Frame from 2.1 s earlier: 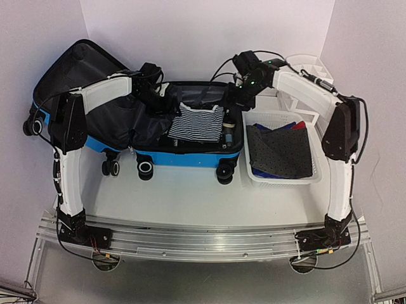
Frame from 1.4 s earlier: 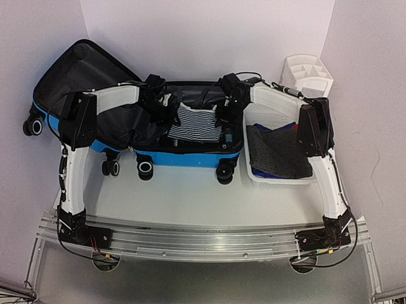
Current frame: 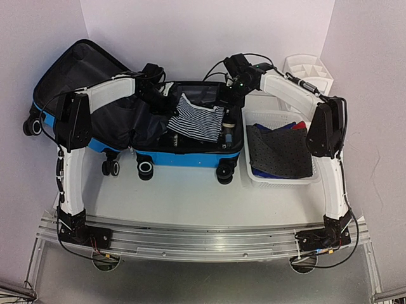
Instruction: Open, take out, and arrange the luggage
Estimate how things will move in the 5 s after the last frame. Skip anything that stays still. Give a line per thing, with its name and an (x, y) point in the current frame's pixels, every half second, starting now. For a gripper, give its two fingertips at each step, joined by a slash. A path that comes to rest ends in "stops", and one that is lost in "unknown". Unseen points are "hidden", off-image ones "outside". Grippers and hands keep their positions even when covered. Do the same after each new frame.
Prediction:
striped shirt: (197, 120) (196, 120) (195, 122) (194, 122) (193, 122) (194, 118) (196, 109) (192, 113) (189, 118) stops
left gripper: (178, 115)/(175, 116) (178, 115)/(175, 116) (178, 118)/(175, 119) (178, 118)/(175, 119) (178, 117)/(175, 119) (179, 111)/(177, 112) (184, 96)/(181, 98) (180, 103)/(177, 105) (177, 109)/(174, 110) stops
right gripper: (214, 105)/(220, 108) (213, 118)/(221, 122) (212, 123)/(219, 126) (209, 115)/(215, 118) (210, 119)/(214, 121) (212, 114)/(215, 116) (215, 93)/(222, 98) (208, 114)/(217, 120) (202, 119)/(211, 125) (198, 118)/(208, 125) (196, 115)/(203, 119)

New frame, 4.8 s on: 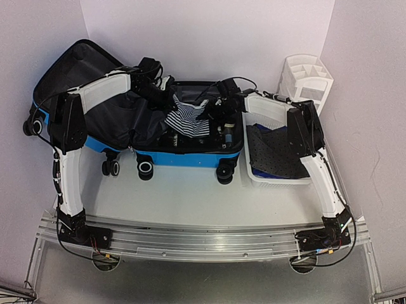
striped shirt: (188, 118) (189, 112) (191, 105) (219, 100) (270, 121) (284, 143) (287, 150) (287, 152) (286, 153) stops
left gripper: (177, 109)/(174, 110) (178, 103)/(175, 105) (180, 97)/(177, 99) (209, 91)/(206, 93) (258, 120)/(256, 121) (268, 147)/(266, 148) (268, 150)/(262, 154) (270, 140)/(265, 143) (265, 135)/(262, 137) (256, 127)/(251, 129) (218, 99)/(208, 102)
right gripper: (196, 118)/(205, 123) (196, 110)/(201, 113) (199, 102)/(201, 104) (226, 97)/(229, 99) (276, 114)/(278, 116) (290, 137)/(292, 139) (299, 137)/(308, 142) (296, 130)/(302, 133) (292, 131)/(295, 133) (286, 122)/(292, 126) (258, 97)/(270, 104)

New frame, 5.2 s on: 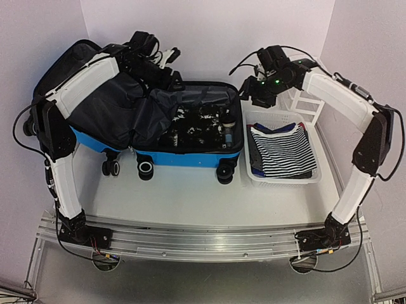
black garment with white splotches: (193, 127) (193, 127) (193, 127) (193, 127) (193, 127) (194, 127) (195, 121) (193, 106) (190, 102) (178, 122) (177, 125)
left gripper: (185, 88)/(174, 92) (166, 120)/(157, 123) (169, 124)/(159, 127) (159, 124)/(153, 126) (173, 131)/(164, 136) (175, 129)/(169, 132) (178, 118)/(175, 120) (179, 98)/(176, 100) (179, 90)/(176, 93) (159, 117)/(156, 119) (157, 121)/(154, 123)
right gripper: (240, 97)/(252, 103) (214, 120)/(223, 125) (212, 125)/(221, 130) (211, 121)/(220, 126) (209, 127)/(218, 132) (208, 126)/(215, 130) (209, 119)/(213, 122) (204, 102)/(208, 106) (200, 97)/(207, 105) (200, 119)/(208, 127) (197, 122)/(205, 131)

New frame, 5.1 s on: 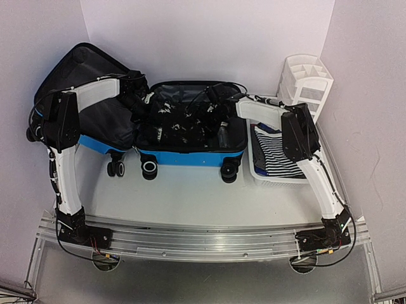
black garment with white splotches: (177, 125) (176, 123) (177, 111) (191, 87) (243, 85) (286, 125) (286, 140) (287, 142) (286, 146) stops
left gripper: (157, 121)/(154, 123) (157, 118)/(154, 121) (162, 99)/(158, 102) (175, 81)/(172, 84) (224, 81)/(221, 83) (266, 123)/(263, 125) (263, 140)/(258, 143) (258, 128)/(250, 134) (230, 107)/(221, 111) (211, 117)/(200, 119) (191, 121)/(181, 120)
right gripper: (196, 123)/(204, 132) (193, 121)/(199, 126) (193, 107)/(196, 109) (207, 82)/(210, 85) (254, 79)/(258, 82) (296, 115)/(299, 118) (299, 125)/(304, 128) (313, 104)/(325, 110) (300, 138)/(310, 143) (291, 105)/(302, 109) (270, 101)/(282, 104)

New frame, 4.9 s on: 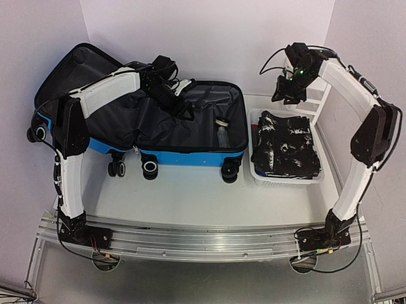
striped shirt: (288, 153) (288, 153) (294, 172) (298, 184) stops
black garment with white splotches: (286, 146) (286, 146) (293, 164) (297, 174) stops
white plastic basket: (284, 148) (285, 148) (292, 164) (296, 175) stops
white drawer organizer: (304, 89) (304, 89) (304, 89) (304, 89) (304, 89) (304, 90) (305, 91) (306, 97) (306, 103) (309, 105) (309, 106)
left gripper: (193, 120)/(182, 119) (183, 127)/(172, 125) (177, 121)/(166, 120) (176, 120)/(166, 118) (177, 119)/(166, 118) (177, 120)/(166, 119) (178, 122)/(167, 121) stops
right gripper: (272, 101)/(284, 104) (257, 106)/(270, 107) (264, 122)/(277, 122) (265, 107)/(278, 108) (279, 80)/(291, 83) (286, 74)/(295, 76) (290, 81)/(295, 82) (293, 88)/(297, 88) (295, 96)/(299, 96) (293, 97)/(298, 96) (280, 91)/(288, 88)

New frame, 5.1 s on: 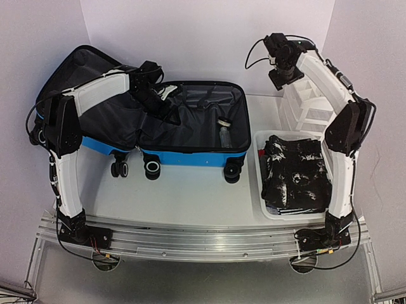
right gripper: (278, 89)/(286, 86) (278, 99)/(282, 95) (278, 97)/(282, 93) (279, 97)/(283, 93) (281, 98)/(285, 94) (283, 97)/(288, 93) (285, 97)/(289, 93) (286, 98)/(290, 93) (287, 97)/(292, 93) (281, 98)/(285, 93) (277, 98)/(282, 94)

